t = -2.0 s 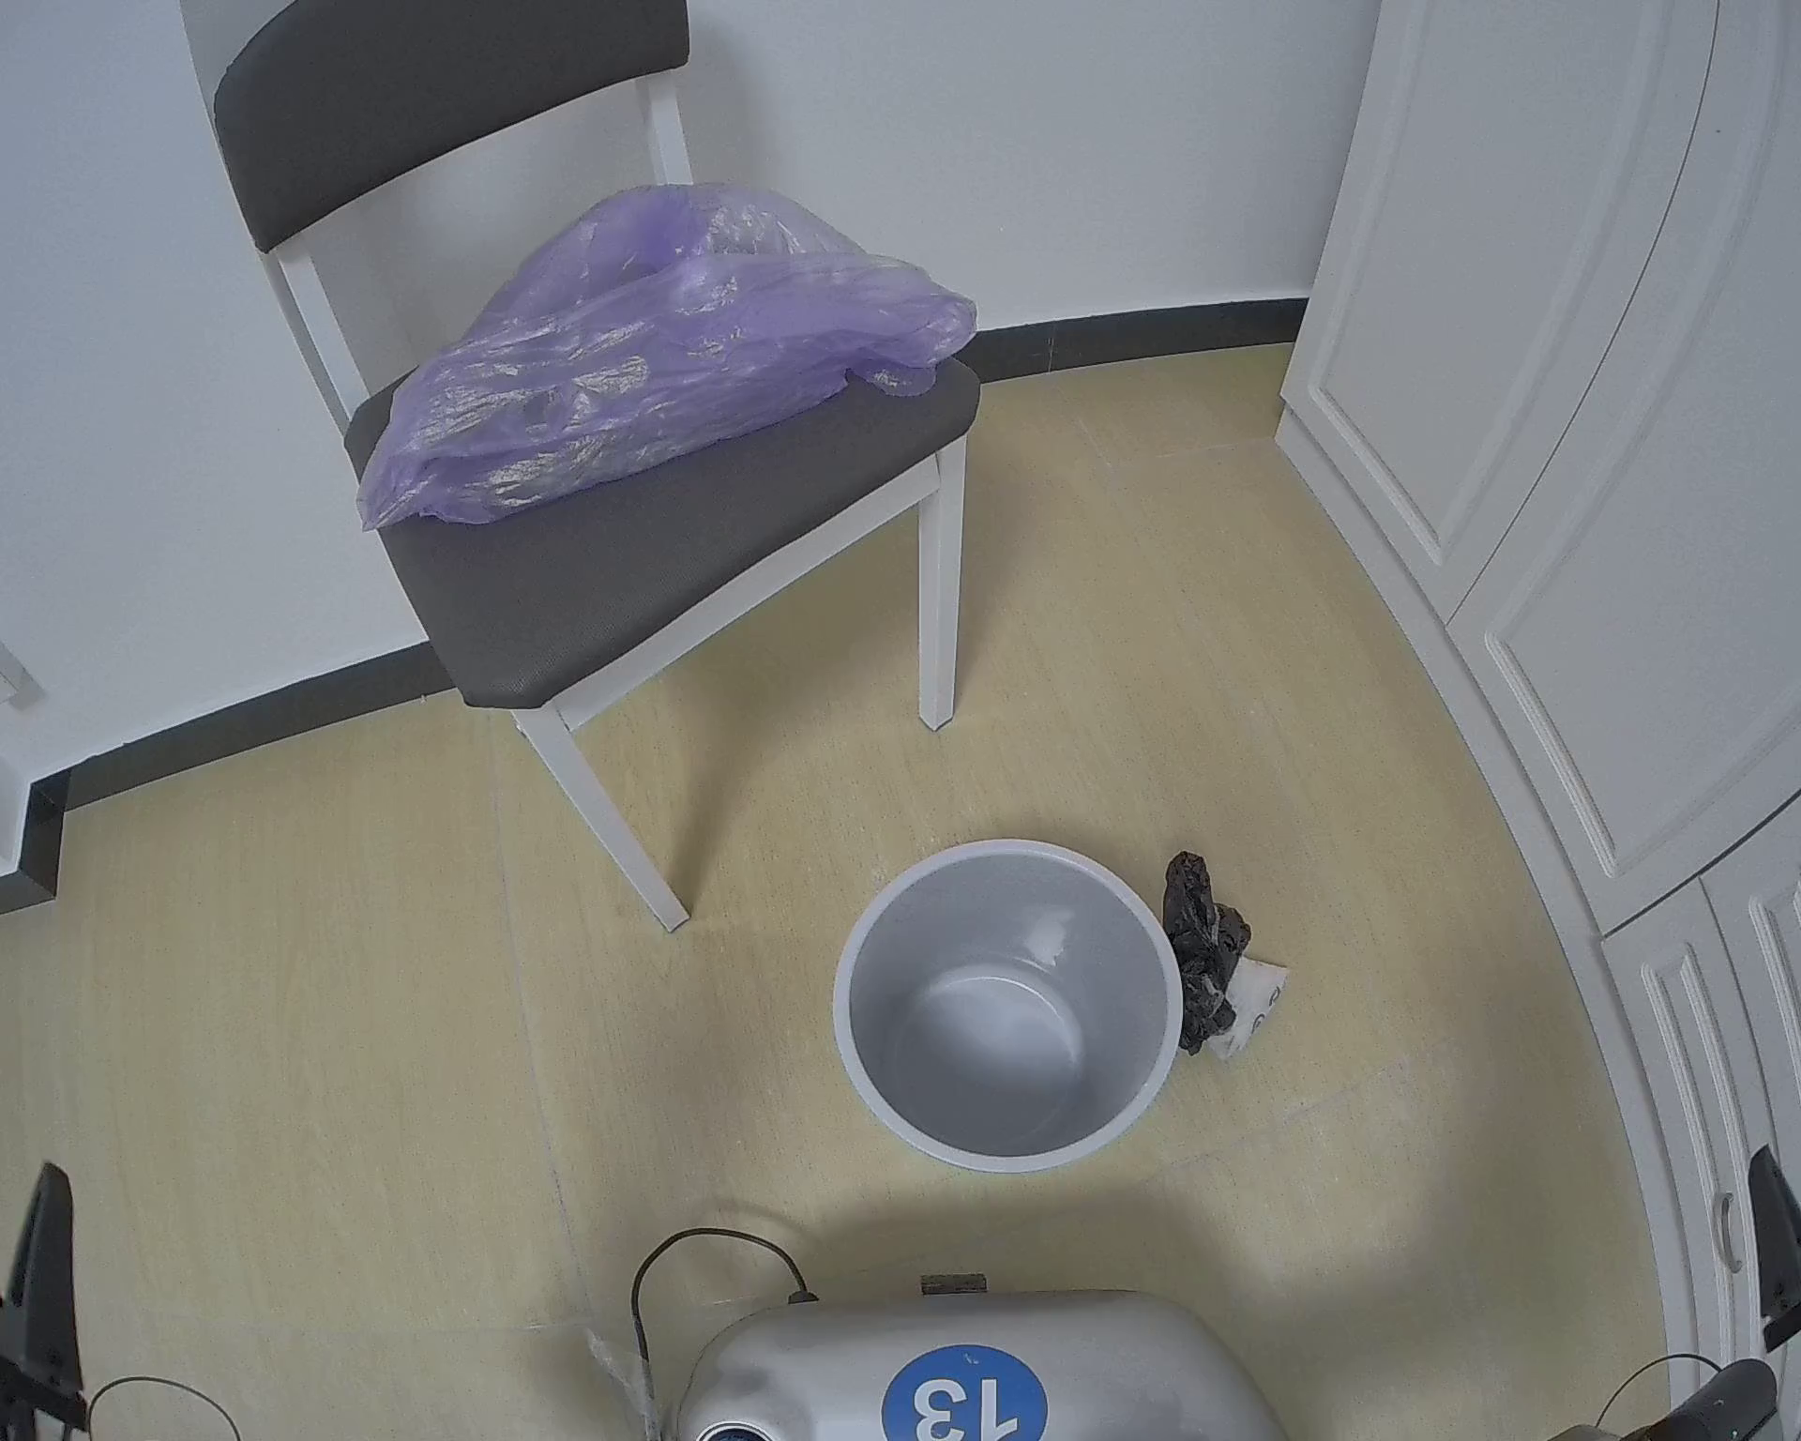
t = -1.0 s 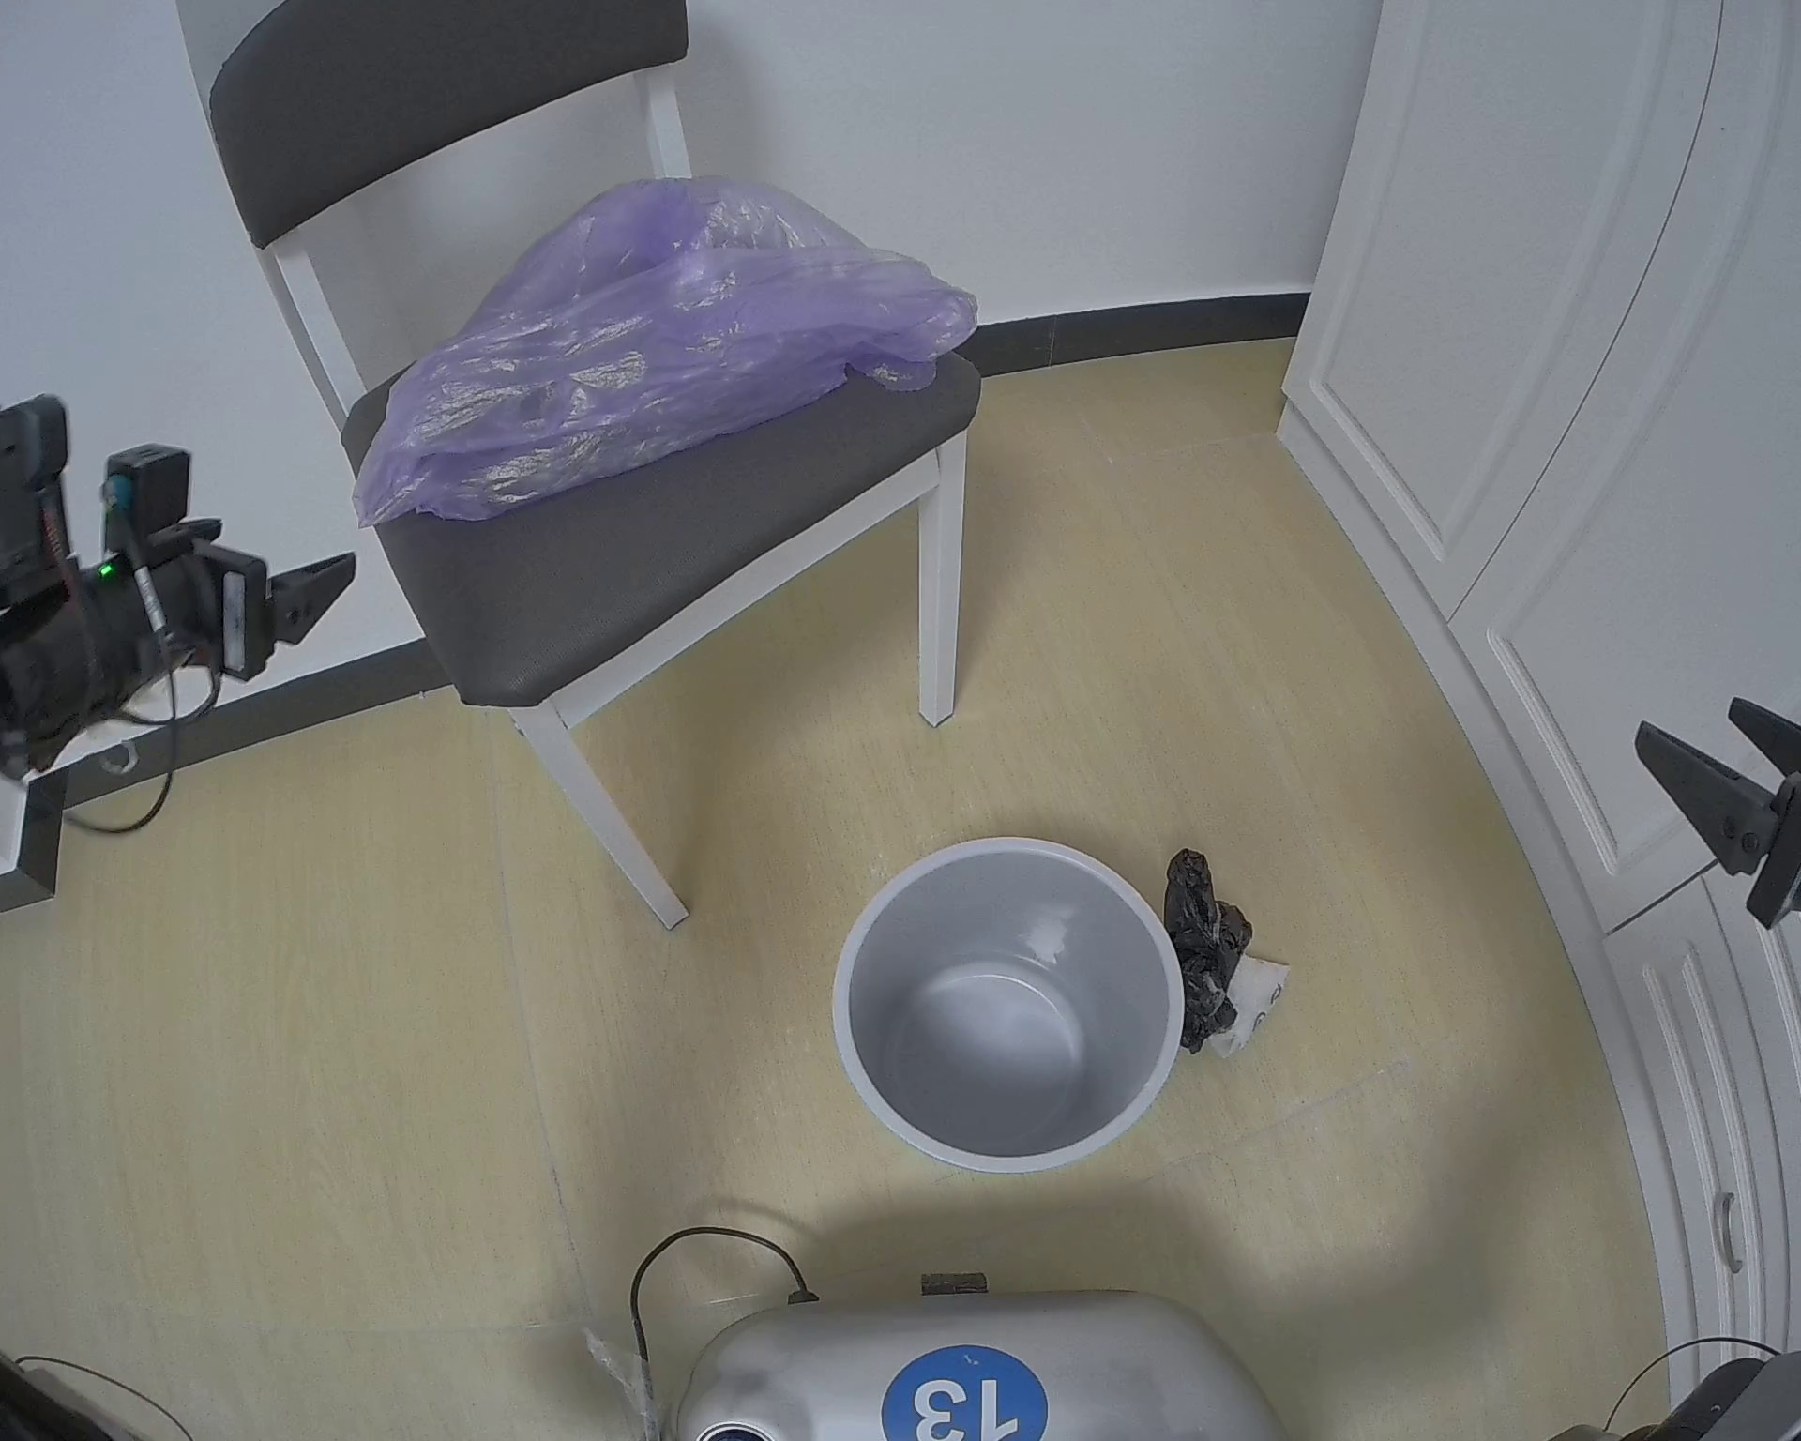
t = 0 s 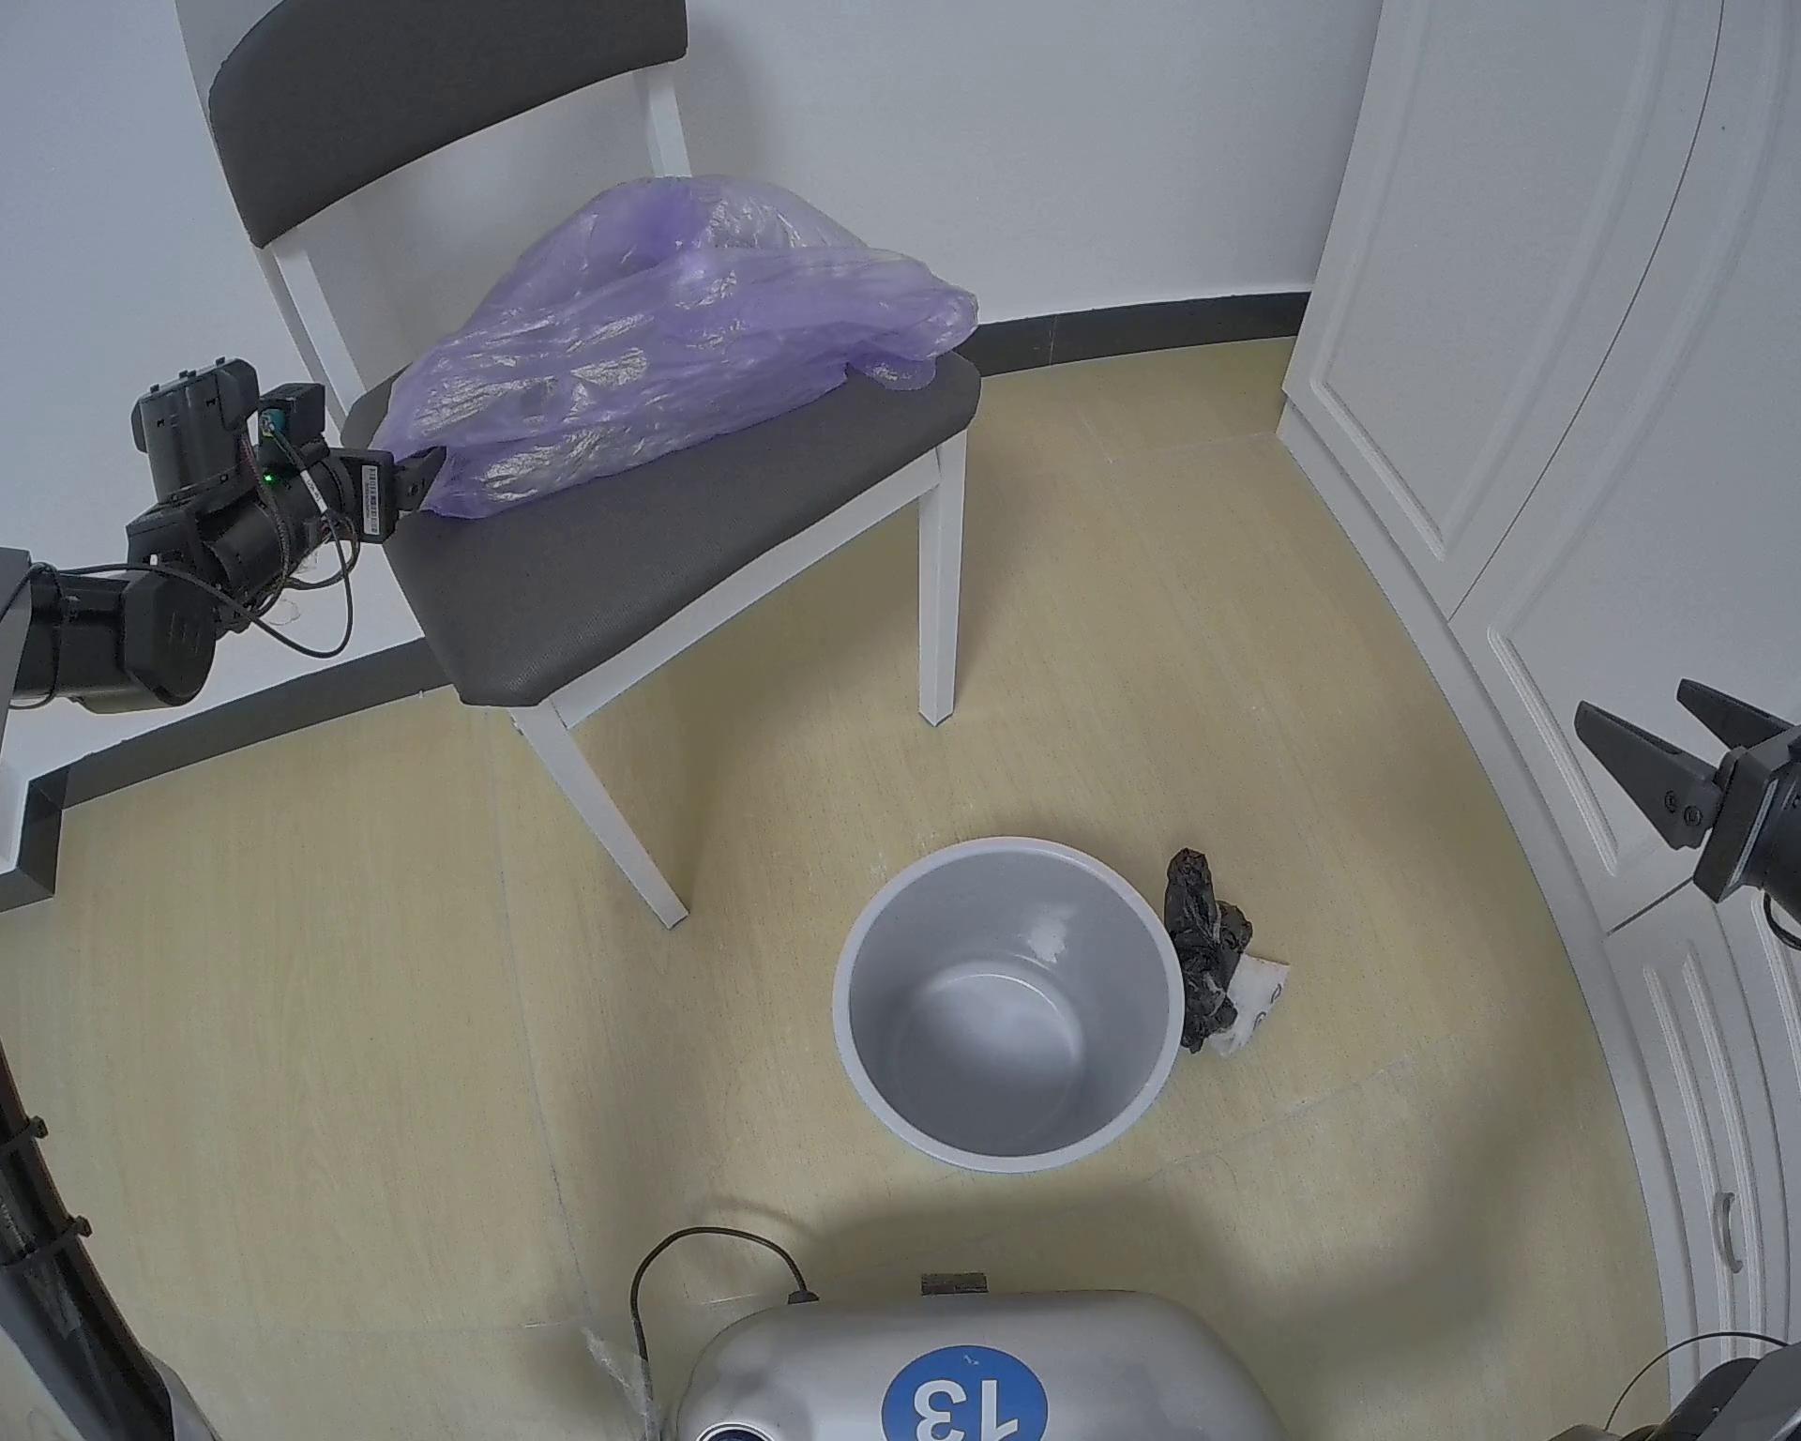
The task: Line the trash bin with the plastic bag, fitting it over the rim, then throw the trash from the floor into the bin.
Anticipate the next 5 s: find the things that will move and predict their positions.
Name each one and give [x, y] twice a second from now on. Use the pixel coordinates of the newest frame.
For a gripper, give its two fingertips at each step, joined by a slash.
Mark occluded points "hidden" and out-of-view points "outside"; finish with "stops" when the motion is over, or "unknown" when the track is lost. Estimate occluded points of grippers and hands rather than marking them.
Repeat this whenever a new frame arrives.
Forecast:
purple plastic bag: [653, 346] [647, 341] [692, 324] [743, 270] [831, 334] [918, 398] [974, 426] [976, 401] [967, 378] [958, 354] [1006, 376]
robot's left gripper: [327, 446]/[432, 457] [380, 425]/[386, 426] [478, 311]/[485, 312] [617, 71]/[627, 71] outside outside outside outside outside outside outside
robot's right gripper: [1591, 713]/[1686, 694] [1587, 715]/[1683, 695] [1489, 656]/[1599, 653] [1354, 791]/[1488, 761] [1298, 790]/[1432, 782] [1235, 773]/[1369, 785] [1233, 762]/[1351, 787] [1235, 745]/[1309, 809] [1185, 737]/[1239, 805] [1152, 754]/[1210, 824] [1177, 685]/[1222, 771]

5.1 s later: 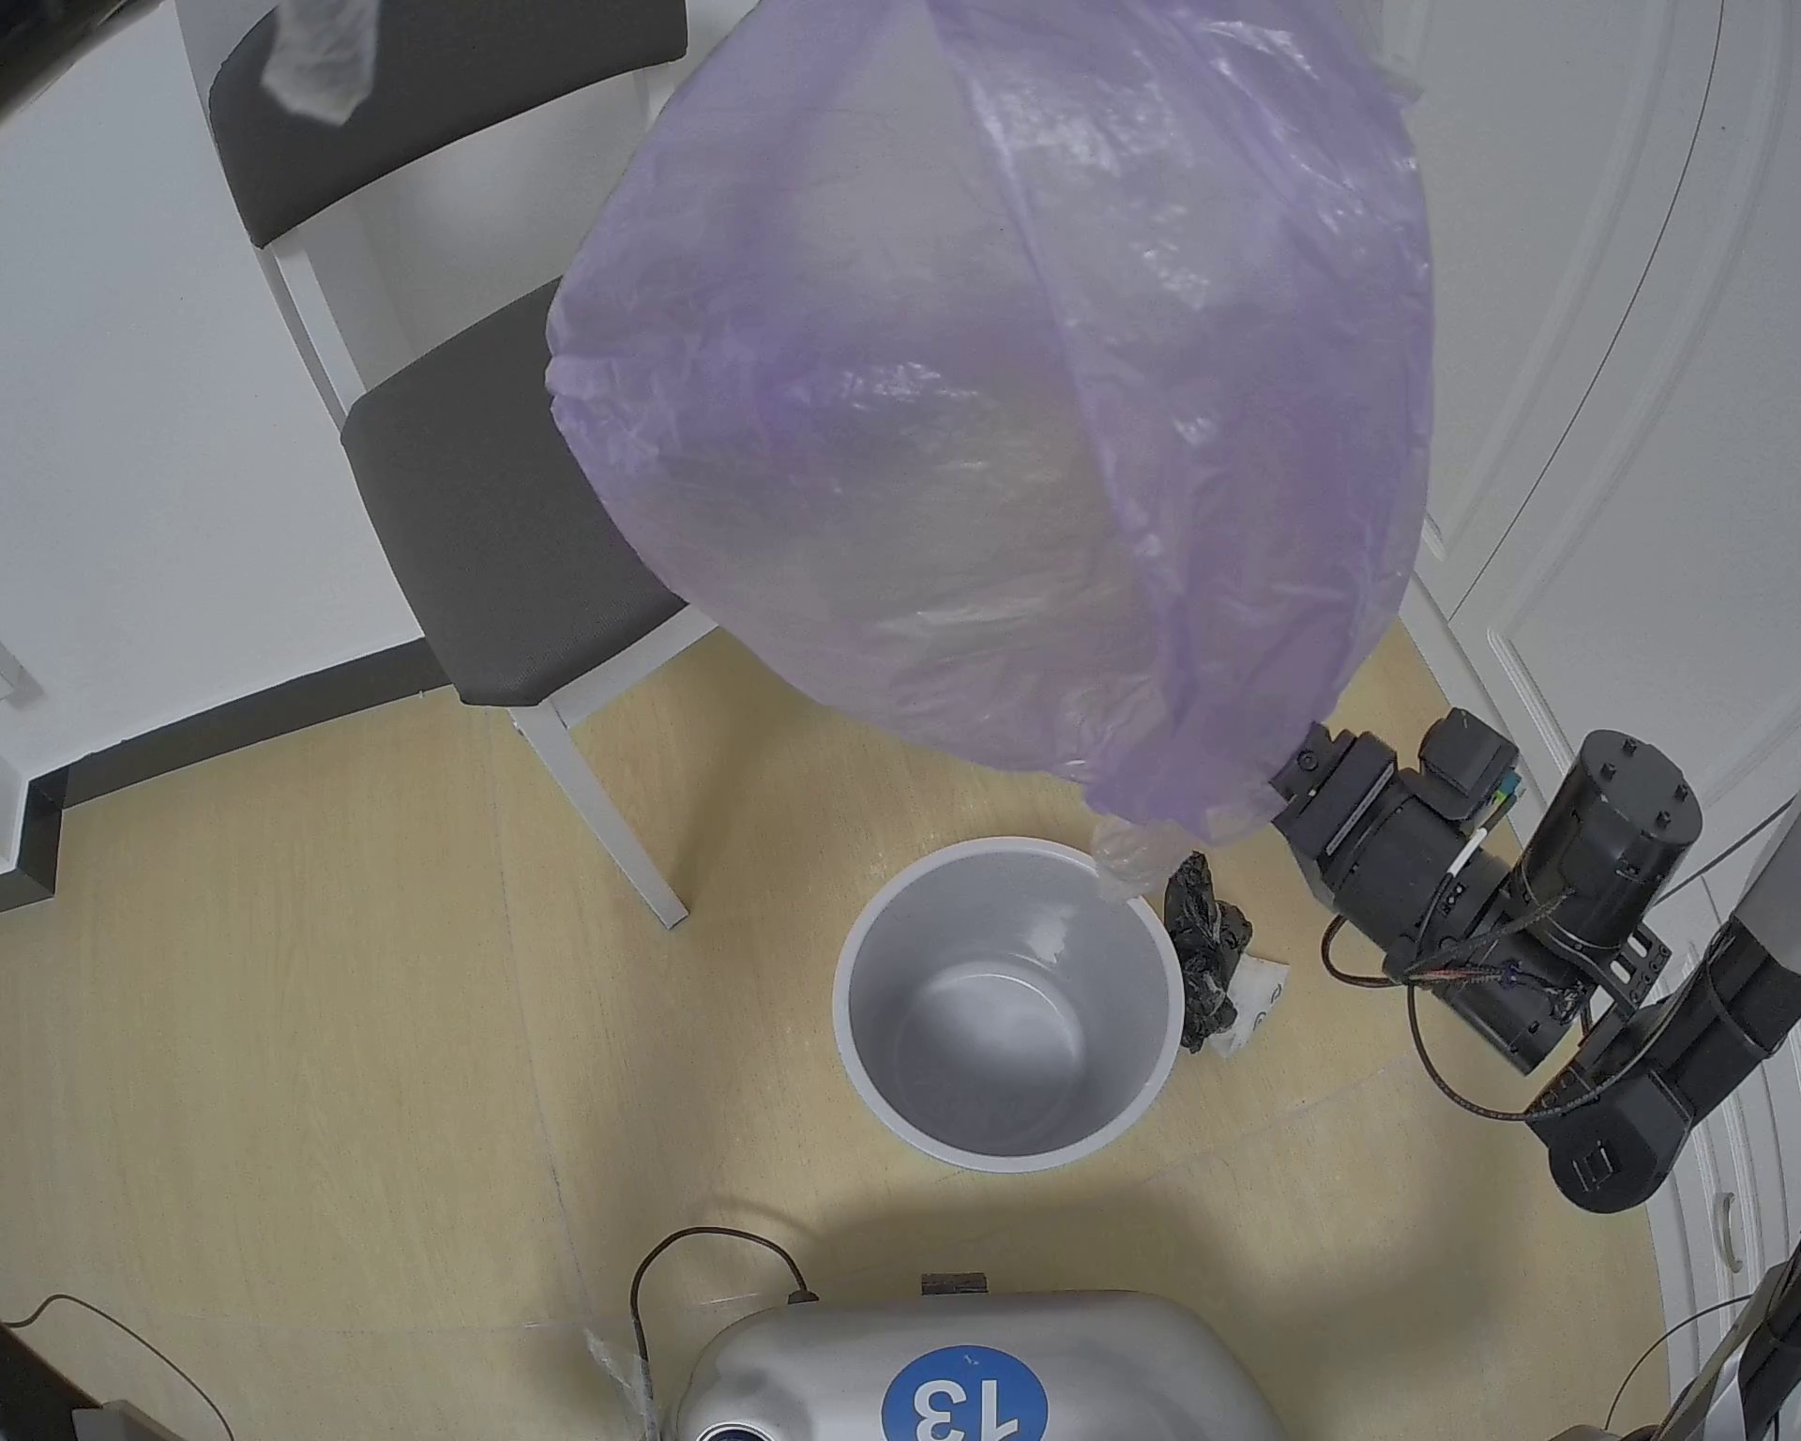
purple plastic bag: [1019, 383] [1064, 386] [1083, 464] [1045, 702] [1029, 875] [1083, 839] [1060, 885] [1016, 929] [1028, 941] [1071, 902] [1044, 918]
robot's left gripper: outside outside outside [690, 457]/[702, 462] [723, 704]/[733, 709] [1024, 732]/[1034, 736] [1040, 795]/[1049, 799] [987, 805]/[996, 808] [996, 781]/[1004, 784] [941, 732]/[949, 733] [911, 764]/[919, 765]
robot's right gripper: [1194, 667]/[1238, 755] [1244, 667]/[1259, 703] [1280, 716]/[1284, 718] [1326, 919]/[1331, 918] [1360, 899]/[1365, 895] [1164, 775]/[1170, 769] [1141, 863]/[1146, 858] [1084, 929]/[1089, 926] [1132, 914]/[1137, 912] [1200, 910]/[1205, 907] [1169, 911]/[1174, 908]

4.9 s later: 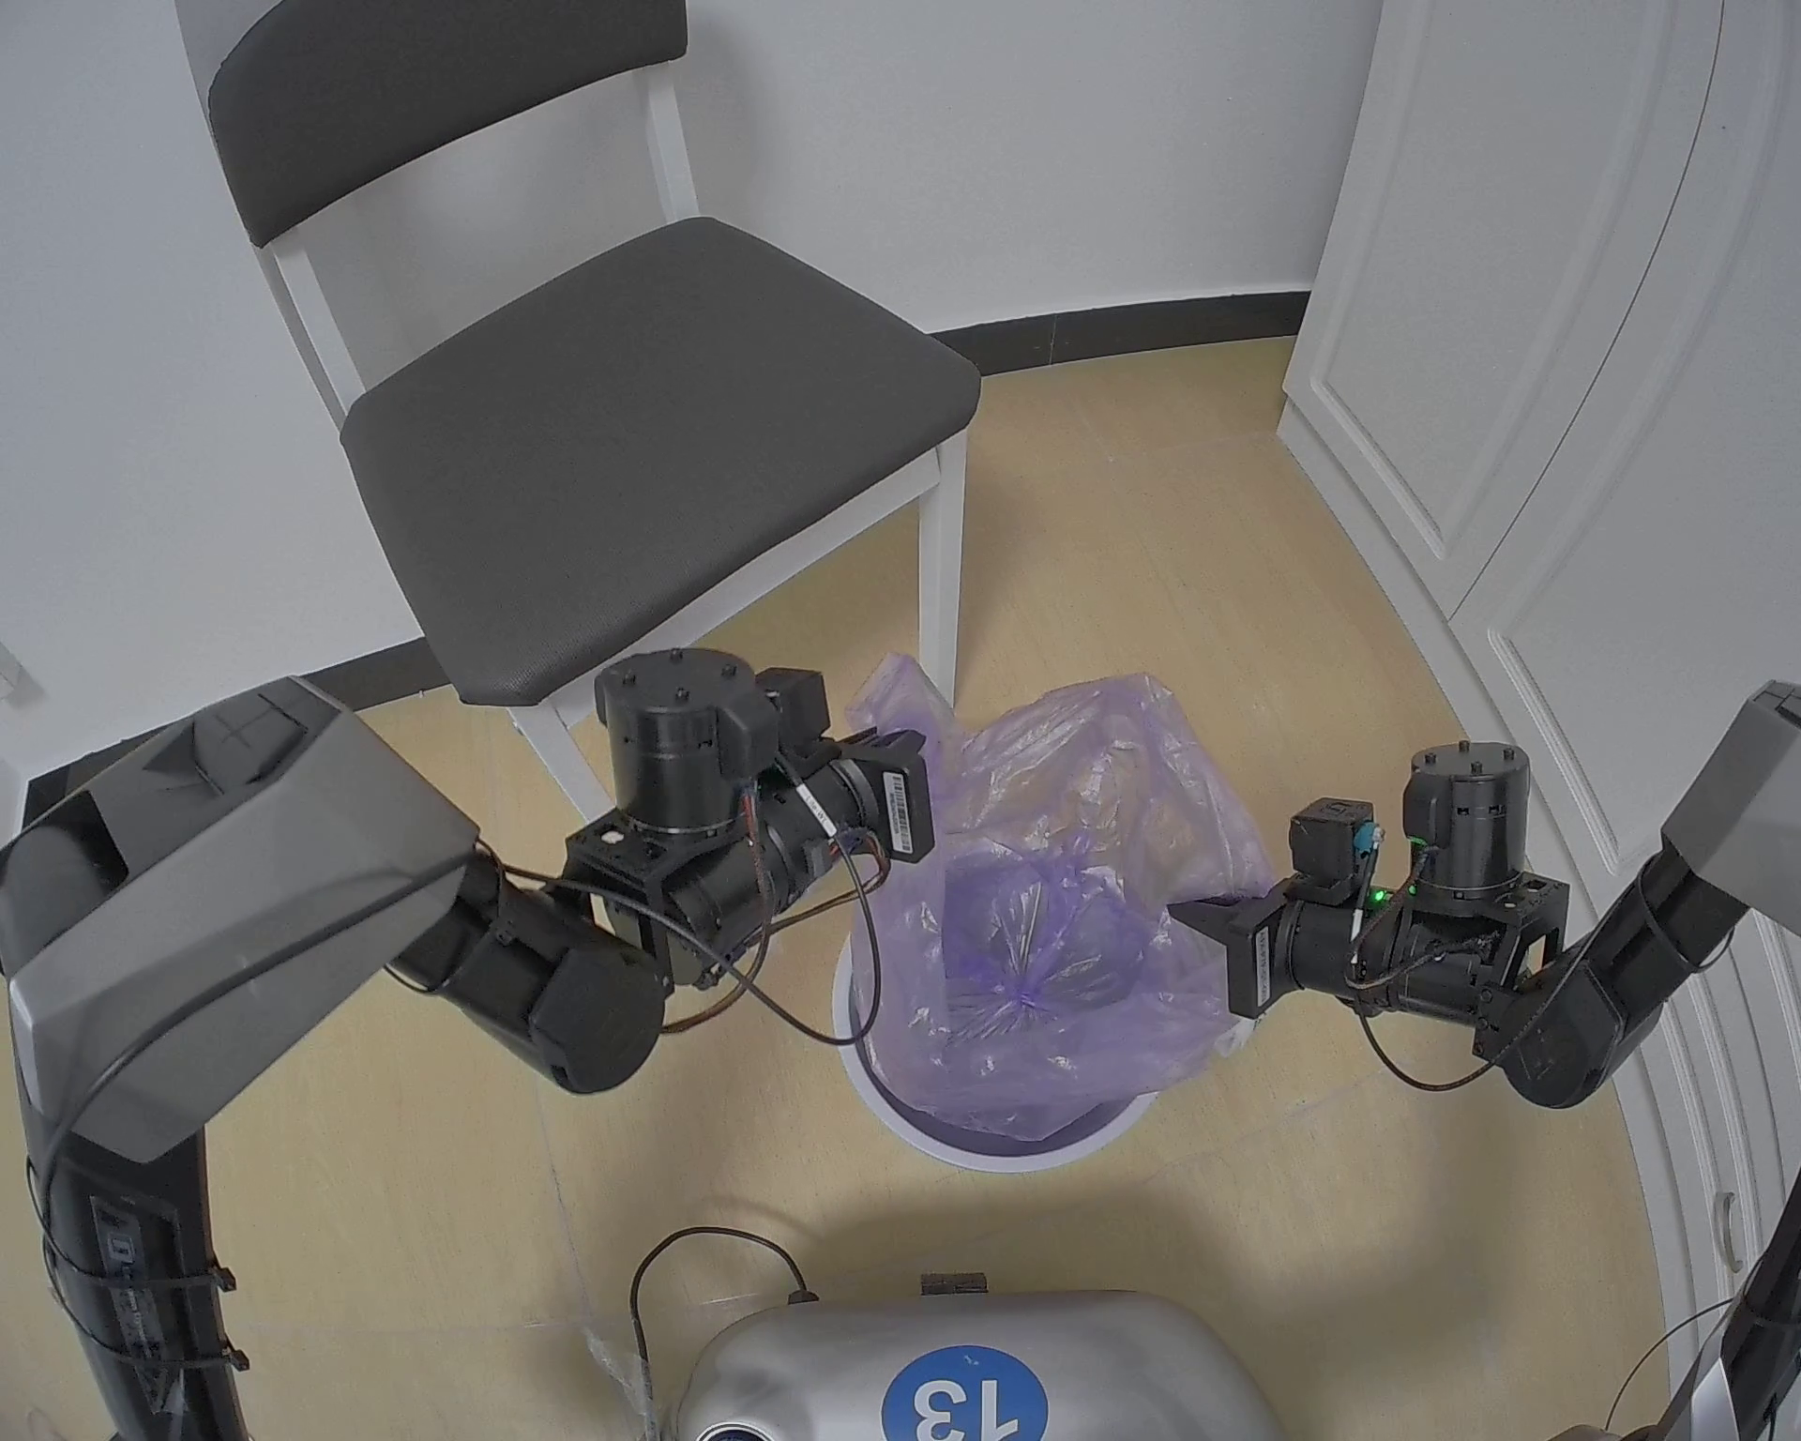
purple plastic bag: [1044, 906] [1043, 957] [1036, 985] [1041, 1005] [1027, 965] [1033, 977] [1027, 1010] [1018, 1009] stops
robot's left gripper: [915, 742]/[922, 743] [920, 851]/[927, 852] [898, 910]/[905, 912] [888, 907]/[895, 909] [888, 827]/[895, 829] [878, 881]/[884, 883] [858, 929]/[865, 931] [824, 883]/[830, 885] [830, 917]/[836, 918] [819, 933]/[826, 935] [821, 950]/[828, 952]
robot's right gripper: [1170, 906]/[1175, 903] [1152, 955]/[1156, 952] [1180, 987]/[1184, 984] [1193, 1015]/[1197, 1012] [1157, 971]/[1161, 967] [1176, 988]/[1180, 984] [1187, 1004]/[1191, 1001] [1179, 1055]/[1203, 1031] [1129, 1082]/[1221, 977] [1108, 975]/[1195, 862] [1148, 915]/[1231, 791]

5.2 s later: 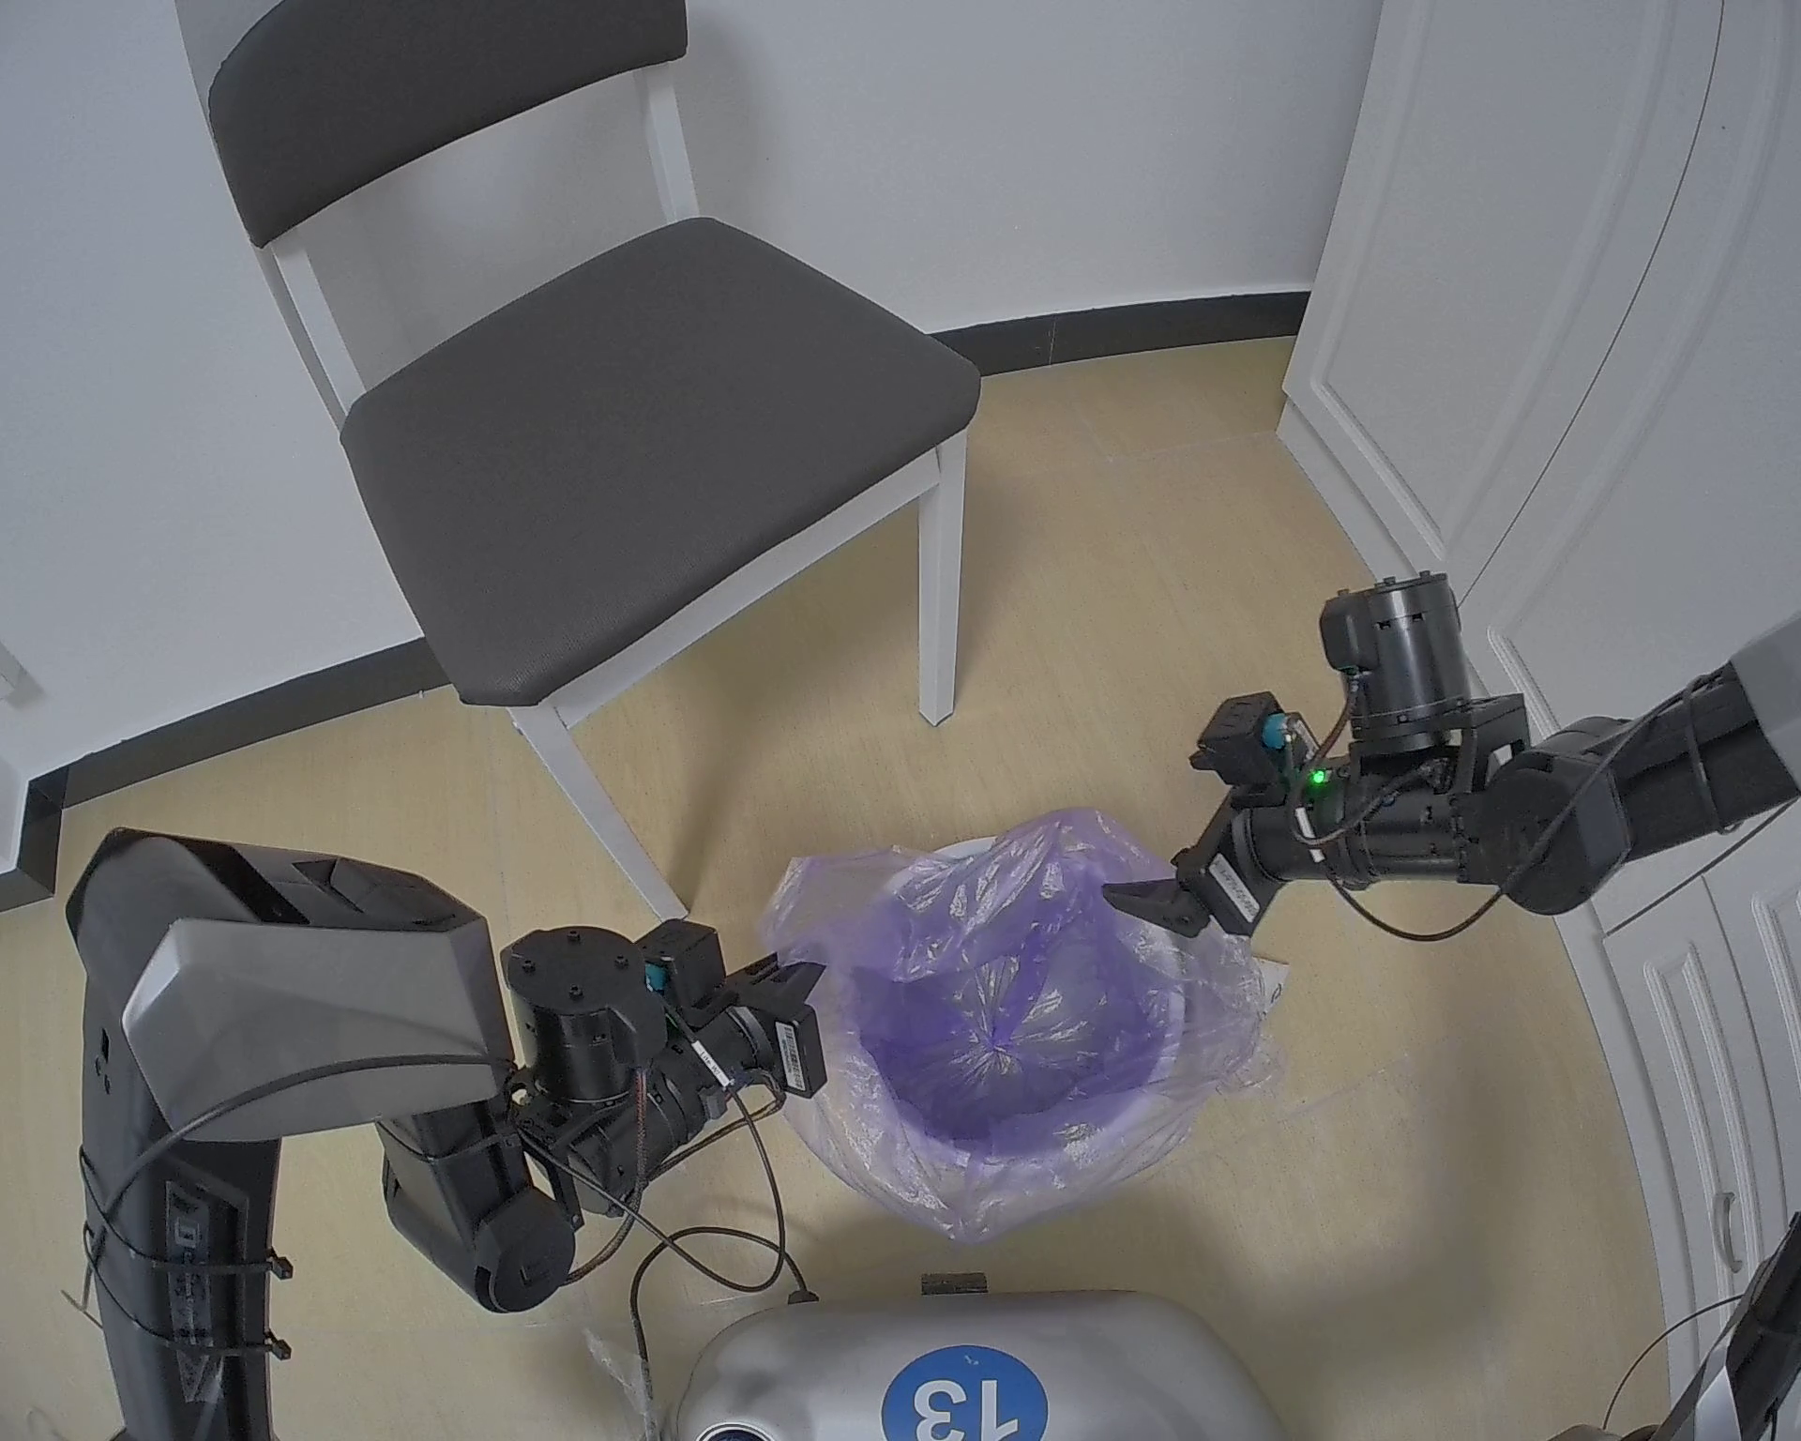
purple plastic bag: [1013, 1013] [1006, 1011] [1005, 993] [1006, 976] [1010, 971] [1012, 971] [1009, 971] [1002, 966] [997, 971] [971, 975] [974, 969]
robot's left gripper: [811, 957]/[827, 962] [690, 970]/[820, 1001] [650, 921]/[781, 945] [675, 875]/[800, 895] [688, 896]/[805, 914] [712, 908]/[828, 928] [705, 895]/[821, 913] [675, 870]/[788, 881] [656, 890]/[773, 903] [577, 892]/[698, 920] [607, 872]/[730, 906]
robot's right gripper: [1097, 886]/[1182, 764] [1046, 860]/[1099, 787] [1060, 761]/[1064, 756] [1051, 749]/[1055, 744] [1049, 747]/[1053, 743] [1095, 737]/[1099, 731] [1083, 745]/[1087, 740] [1018, 766]/[1088, 690] [1087, 814]/[1186, 724] [1134, 858]/[1238, 775] [1131, 855]/[1238, 774]

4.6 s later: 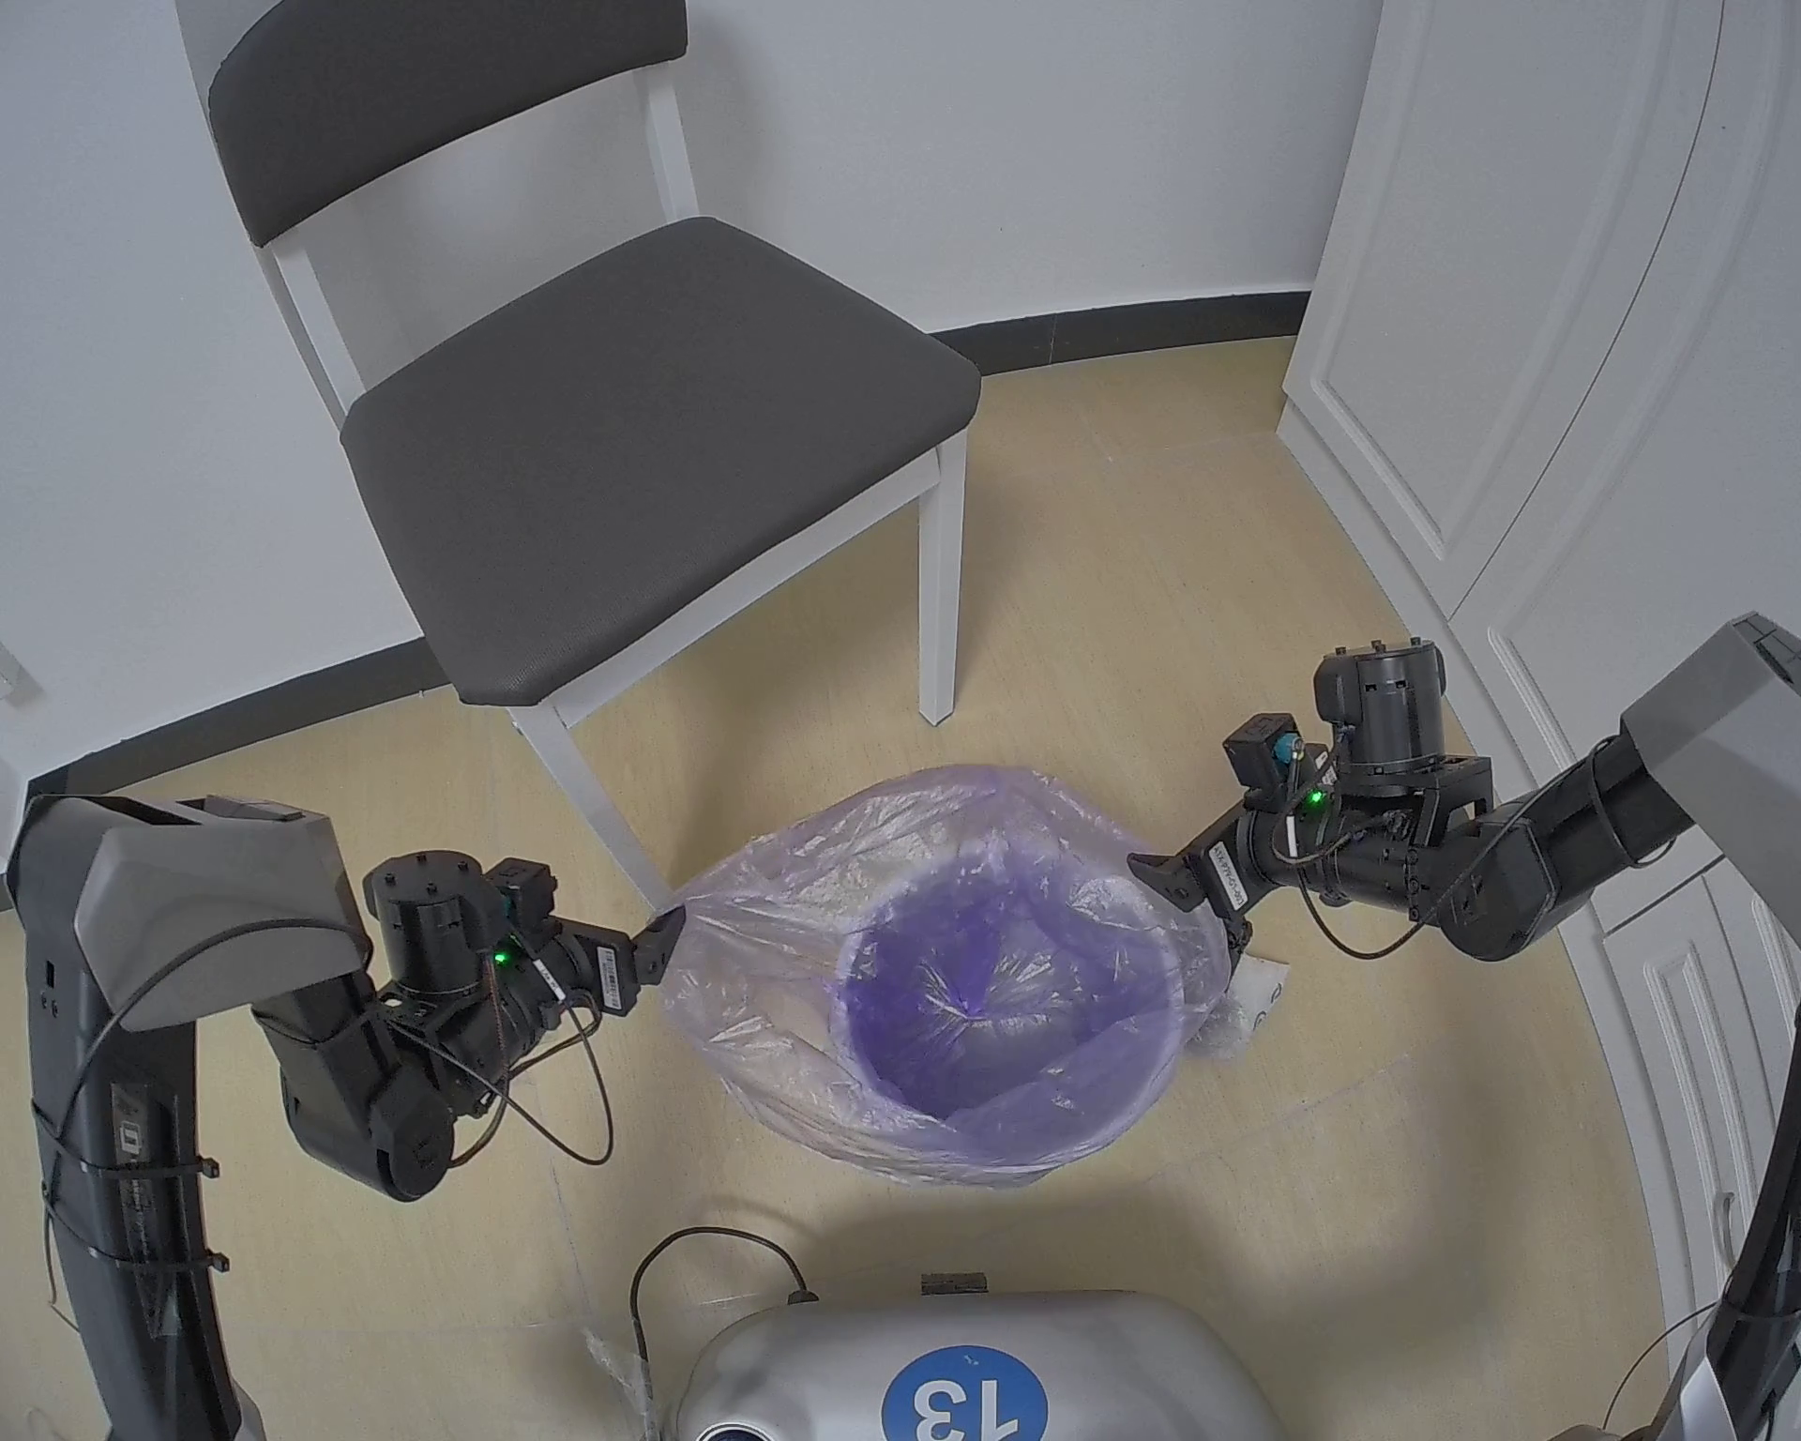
purple plastic bag: [962, 974] [977, 968] [979, 965] [977, 977] [975, 990] [974, 1001] [977, 1007] [980, 1014] [983, 1017] [985, 1006] [987, 996]
robot's left gripper: [555, 891]/[676, 921] [622, 865]/[745, 900] [638, 847]/[760, 882] [675, 810]/[791, 841] [674, 873]/[783, 904] [645, 854]/[760, 881] [641, 923]/[757, 960] [666, 991]/[778, 1031] [686, 1021]/[793, 1060] [718, 964]/[822, 996] [696, 963]/[806, 996]
robot's right gripper: [1135, 857]/[1240, 776] [1134, 860]/[1240, 779] [1124, 853]/[1229, 775] [1096, 816]/[1199, 745] [1113, 860]/[1208, 794] [1142, 852]/[1241, 781] [1162, 954]/[1263, 870] [1187, 1009]/[1287, 926] [1174, 1029]/[1270, 953] [1146, 999]/[1238, 928] [1186, 1006]/[1280, 936]

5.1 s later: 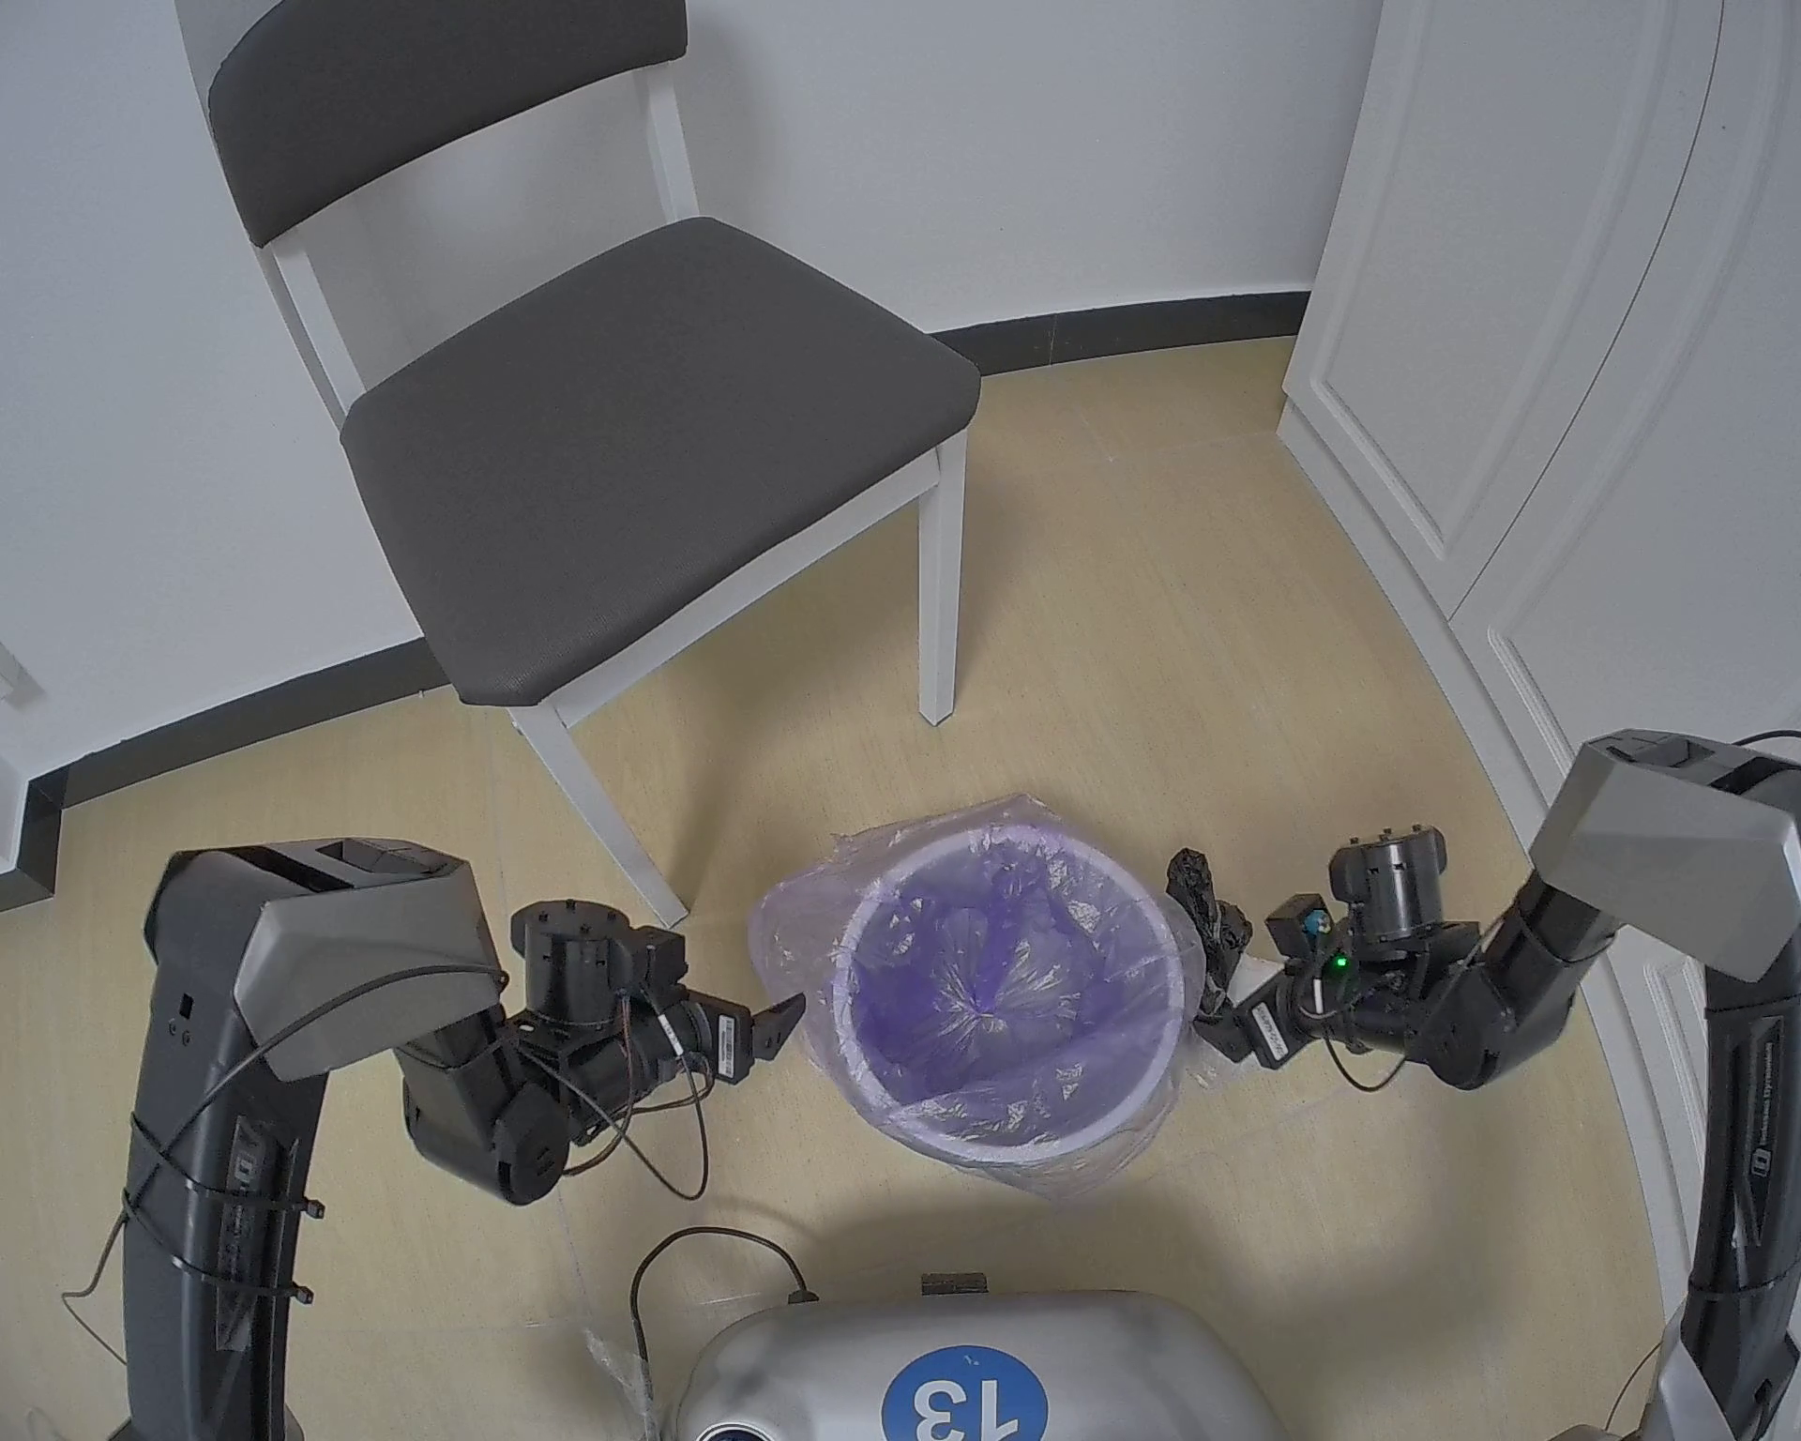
robot's left gripper: [686, 977]/[798, 1014] [647, 972]/[769, 1020] [645, 919]/[753, 958] [720, 919]/[815, 954] [765, 925]/[856, 967] [700, 886]/[799, 913] [624, 839]/[734, 870] [492, 810]/[607, 823] stops
robot's right gripper: [1208, 1024]/[1304, 951] [1288, 982]/[1398, 914] [1334, 984]/[1450, 920] [1323, 946]/[1443, 883] [1297, 952]/[1418, 885] [1282, 966]/[1404, 895] [1228, 979]/[1338, 881] [1056, 1040]/[1141, 917] [1024, 1078]/[1094, 966] [1009, 1118]/[1071, 1010] [1033, 1099]/[1036, 1092]

